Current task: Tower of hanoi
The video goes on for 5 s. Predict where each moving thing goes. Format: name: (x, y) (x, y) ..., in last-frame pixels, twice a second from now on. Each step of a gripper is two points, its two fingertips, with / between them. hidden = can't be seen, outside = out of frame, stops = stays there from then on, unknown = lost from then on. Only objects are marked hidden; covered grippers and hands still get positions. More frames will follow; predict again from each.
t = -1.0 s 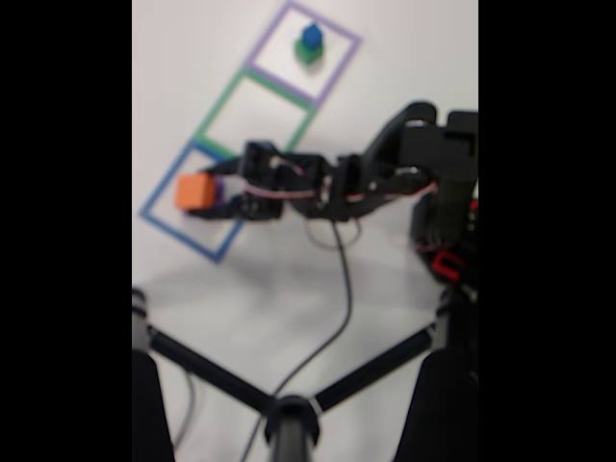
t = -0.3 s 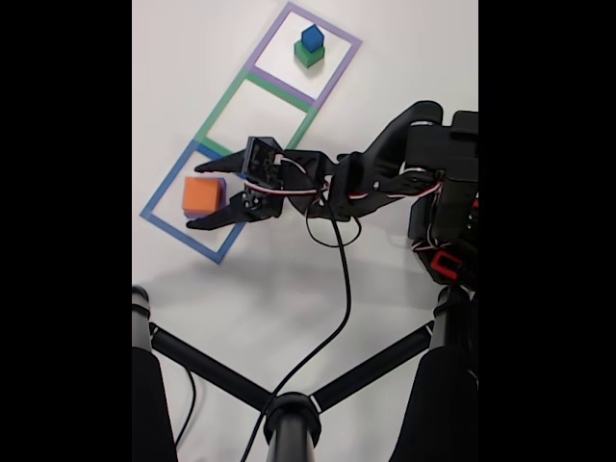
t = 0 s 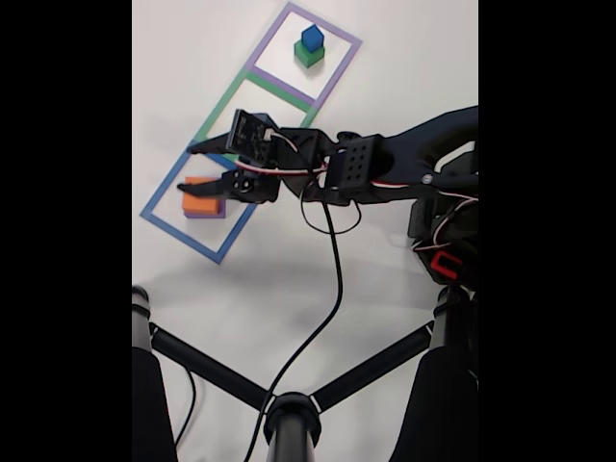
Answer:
black robot gripper: (178, 187)/(187, 150) (248, 115)/(253, 102) (339, 46)/(345, 40) (351, 45)/(355, 40) (315, 60)/(348, 38) (303, 58)/(344, 32) (299, 52)/(342, 27) (295, 45)/(339, 21) (296, 40)/(335, 19) (299, 38)/(327, 23) (303, 36)/(324, 23)

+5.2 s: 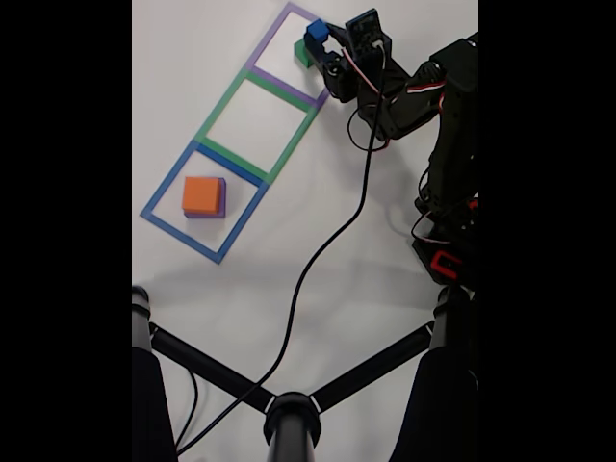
small blue cube: (318, 32) (319, 11) (336, 31) (331, 54) (296, 80) (279, 97) (264, 112) (262, 116) stops
black robot gripper: (305, 36)/(323, 23) (306, 15)/(325, 3) (324, 42)/(339, 26) (319, 69)/(332, 51) (286, 91)/(299, 75) (268, 106)/(281, 90) (254, 118)/(266, 102) (250, 124)/(263, 105) (243, 135)/(263, 106) (242, 125)/(265, 93) (301, 89)/(309, 79)

